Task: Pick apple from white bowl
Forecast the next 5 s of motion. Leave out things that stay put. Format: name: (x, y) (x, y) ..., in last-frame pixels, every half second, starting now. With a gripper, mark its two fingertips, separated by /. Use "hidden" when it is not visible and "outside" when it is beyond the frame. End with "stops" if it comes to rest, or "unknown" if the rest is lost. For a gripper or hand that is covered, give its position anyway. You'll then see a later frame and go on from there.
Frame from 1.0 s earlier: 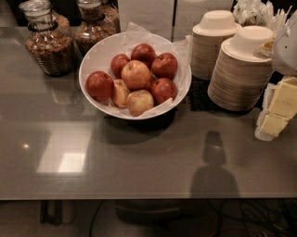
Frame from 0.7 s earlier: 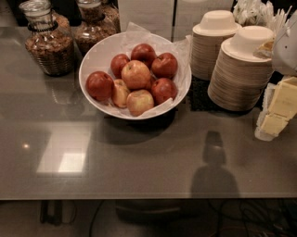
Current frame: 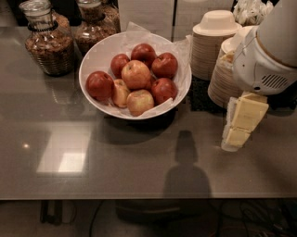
robot gripper with yellow fingers: (229, 148)/(220, 64) (207, 138)/(198, 53) (199, 134)/(190, 49) (191, 128)/(182, 45) (171, 115)/(162, 36) (156, 107)/(146, 32) (150, 104)/(140, 35) (144, 102)/(134, 37) (143, 99)/(135, 37) (145, 100)/(137, 40) (142, 93)/(136, 44)

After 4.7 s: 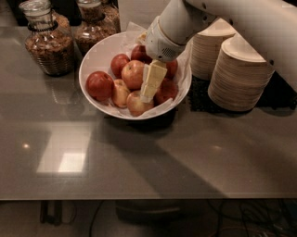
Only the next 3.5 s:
yellow-red apple: (136, 75) (136, 75) (136, 74) (136, 74) (136, 74) (136, 69) (135, 53) (145, 42)
robot gripper with yellow fingers: (145, 100)/(137, 41) (140, 90)/(136, 46) (139, 87)/(135, 54) (139, 87)/(135, 61) (139, 87)/(135, 61) (140, 83)/(135, 55) (141, 69)/(135, 37) (154, 60)/(143, 26)

